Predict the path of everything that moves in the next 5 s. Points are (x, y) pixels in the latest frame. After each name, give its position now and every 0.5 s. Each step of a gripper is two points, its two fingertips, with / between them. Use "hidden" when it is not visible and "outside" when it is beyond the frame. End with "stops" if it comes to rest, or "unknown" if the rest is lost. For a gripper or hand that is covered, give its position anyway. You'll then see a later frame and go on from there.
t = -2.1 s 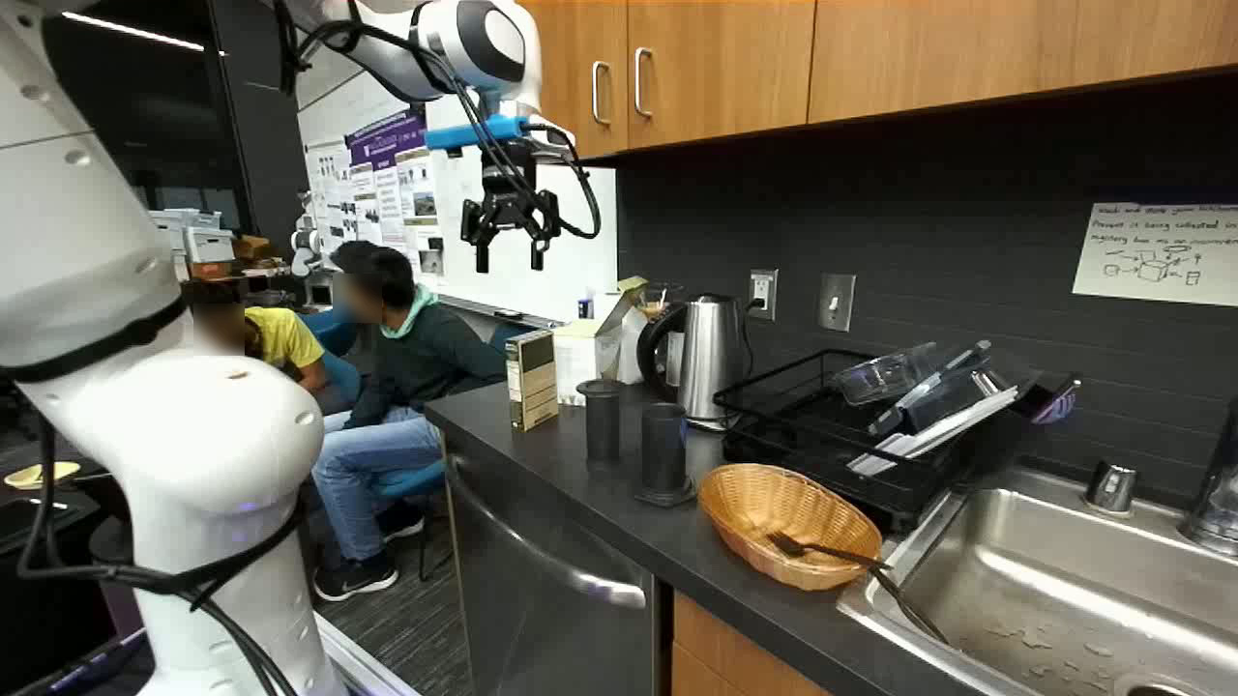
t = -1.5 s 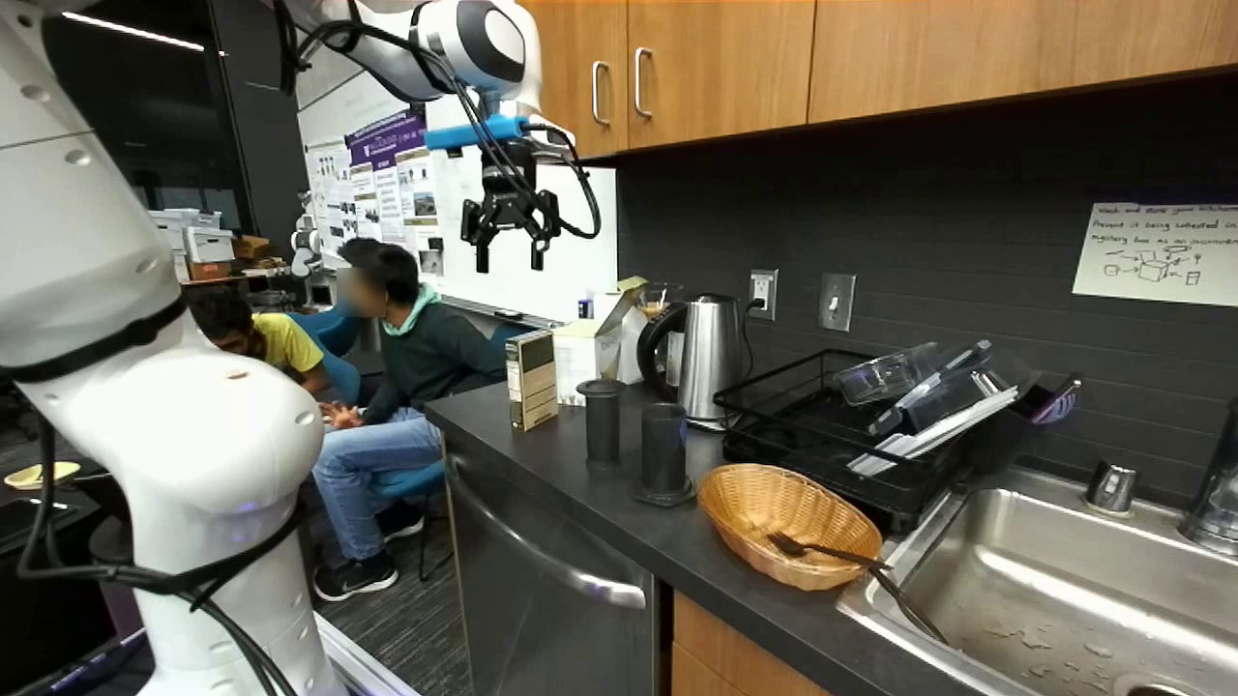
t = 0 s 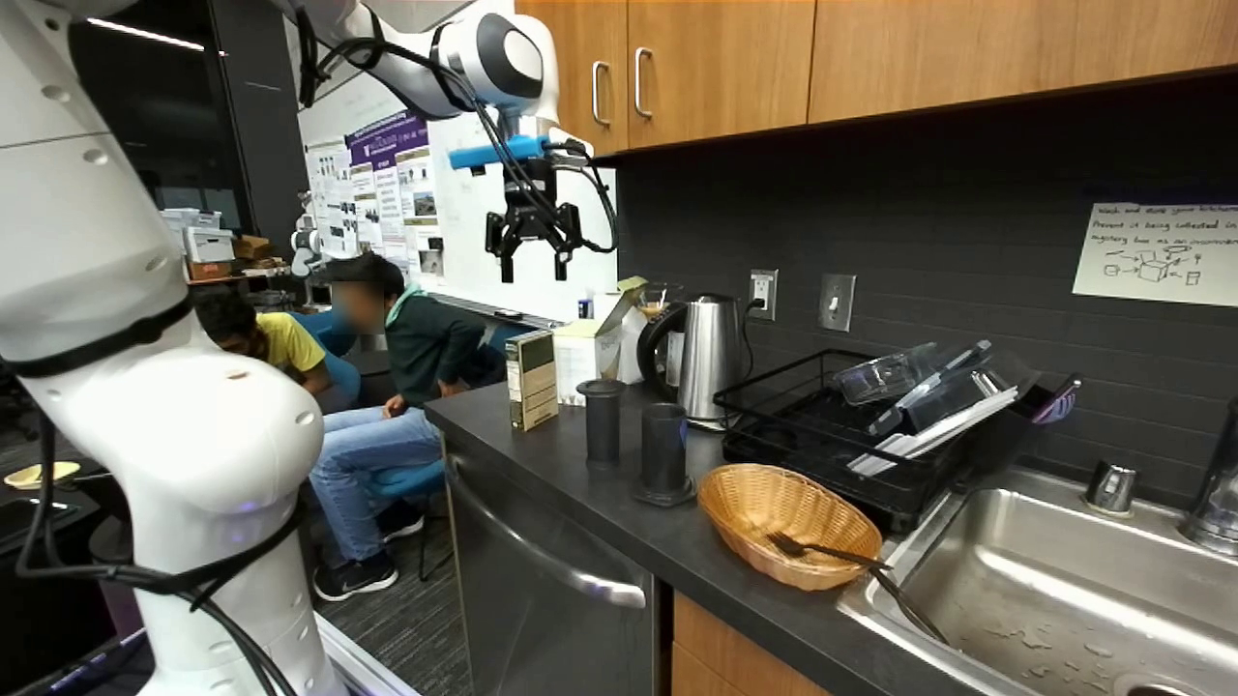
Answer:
gripper: (559, 281)/(510, 283) (578, 289)/(529, 292) (592, 304)/(543, 306) (595, 322)/(546, 324) (597, 337)/(548, 337) (604, 355)/(554, 353) (603, 365)/(553, 363) (600, 373)/(551, 369) stops

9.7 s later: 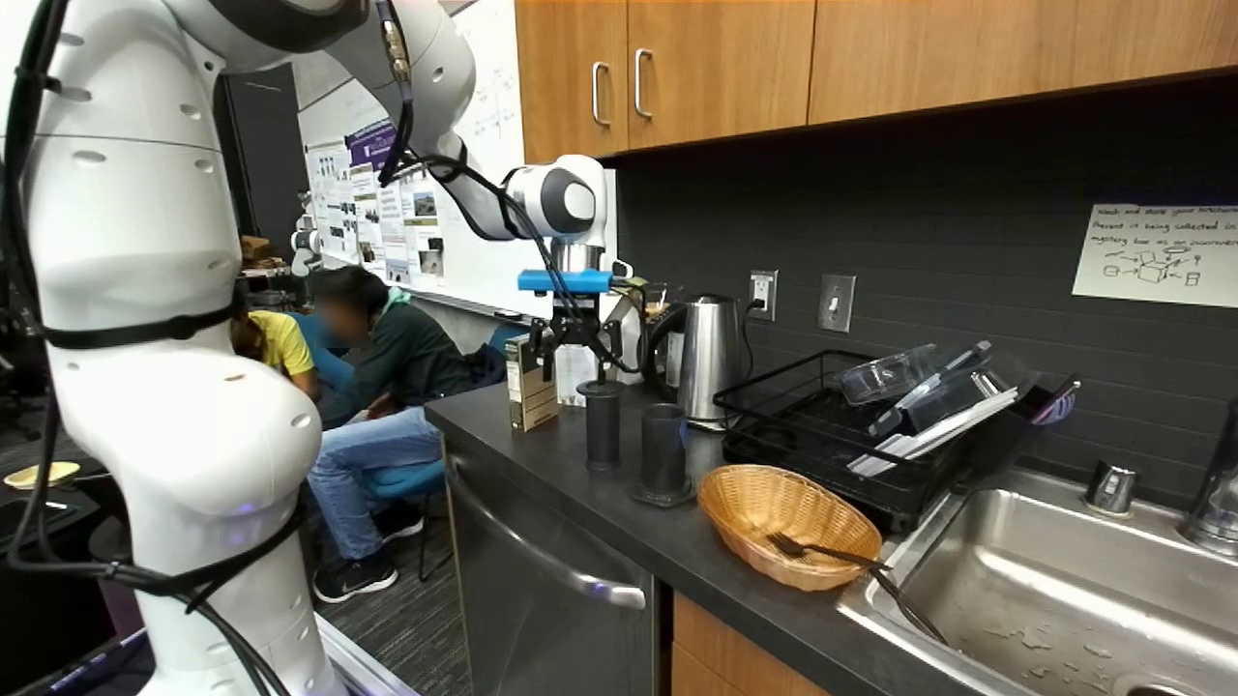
dark grey cylindrical coffee press plunger: (602, 423) (602, 422) (602, 421) (602, 421) (599, 424) (596, 427) (585, 424) (572, 421) stops

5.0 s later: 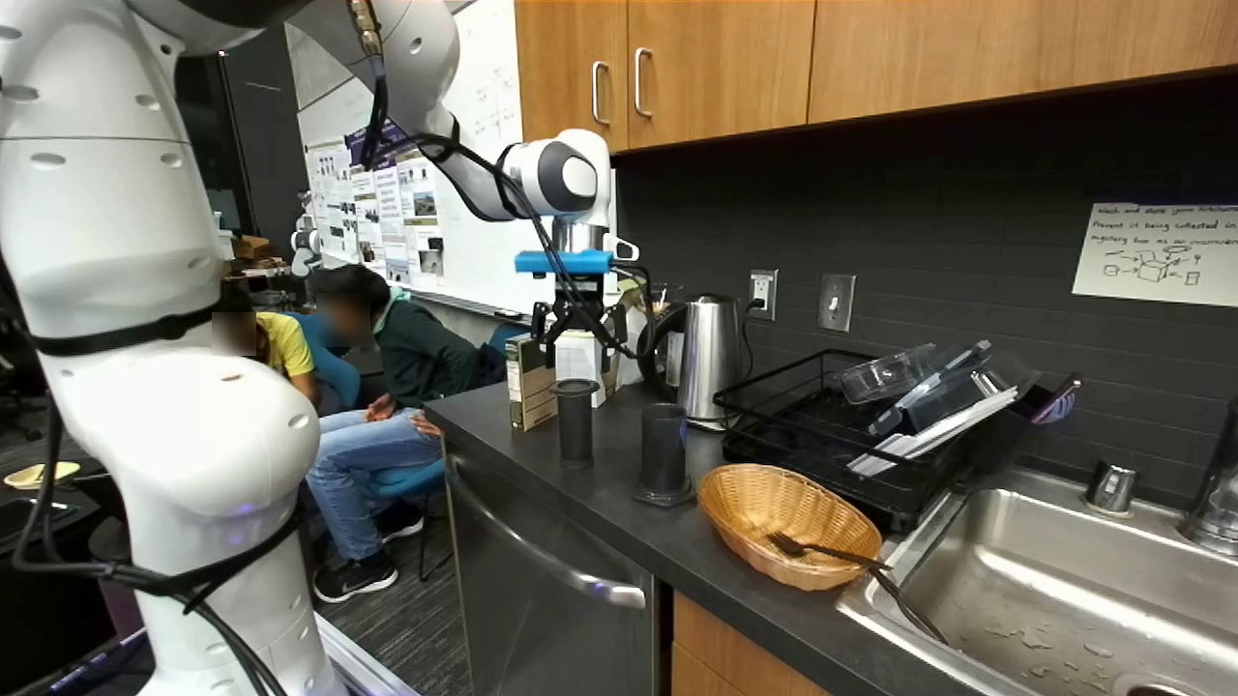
gripper: (603, 371)/(552, 368) (603, 378)/(552, 374) (603, 385)/(551, 381) (608, 386)/(556, 383) (620, 371)/(568, 370) (622, 373)/(571, 372) (623, 383)/(572, 380) (615, 420)/(563, 415) (603, 429)/(556, 423) (576, 433)/(552, 430) (578, 404)/(566, 403)

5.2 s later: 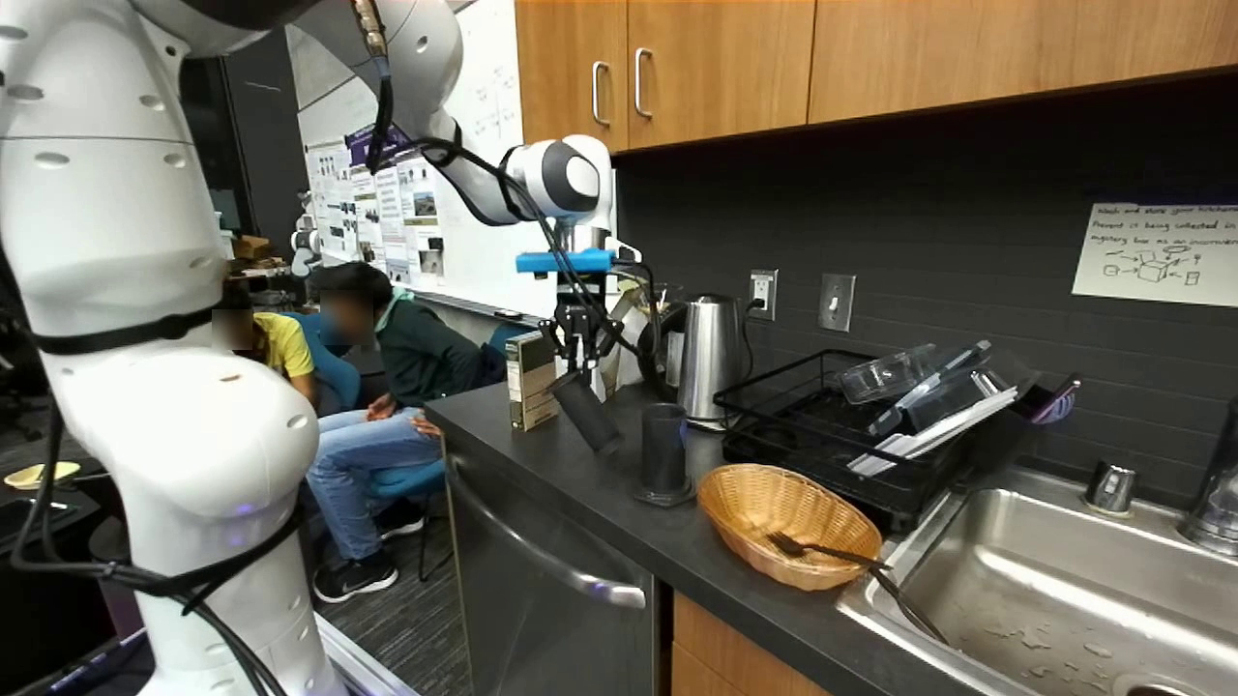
dark grey cylindrical coffee press plunger: (584, 410) (597, 388) (588, 384) (579, 382) (569, 379) (574, 366) (579, 353) (584, 340) (589, 339) (595, 334) (600, 329)
gripper: (586, 384)/(574, 384) (598, 360)/(587, 360) (597, 361)/(586, 361) (574, 362)/(562, 362) (569, 349)/(558, 348) (570, 335)/(558, 335) (571, 325)/(559, 325) (580, 313)/(569, 313) (584, 310)/(573, 310) (592, 306)/(581, 305) (595, 299)/(585, 298)

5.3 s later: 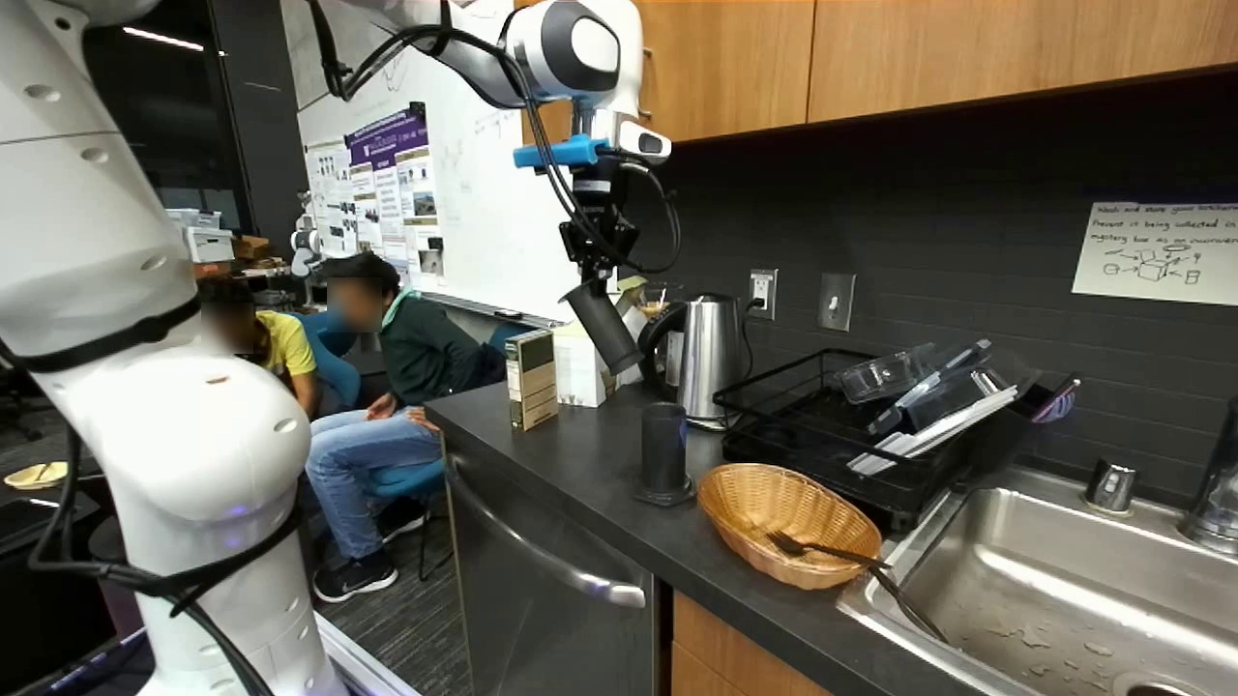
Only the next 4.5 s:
dark grey cylindrical coffee press plunger: (602, 325) (607, 328) (612, 332) (615, 334) (619, 334) (627, 335) (630, 334) stops
gripper: (598, 297)/(589, 296) (603, 299)/(593, 296) (608, 301)/(599, 298) (608, 302)/(599, 298) (615, 302)/(606, 298) (623, 304)/(615, 299) (625, 303)/(618, 297) stops

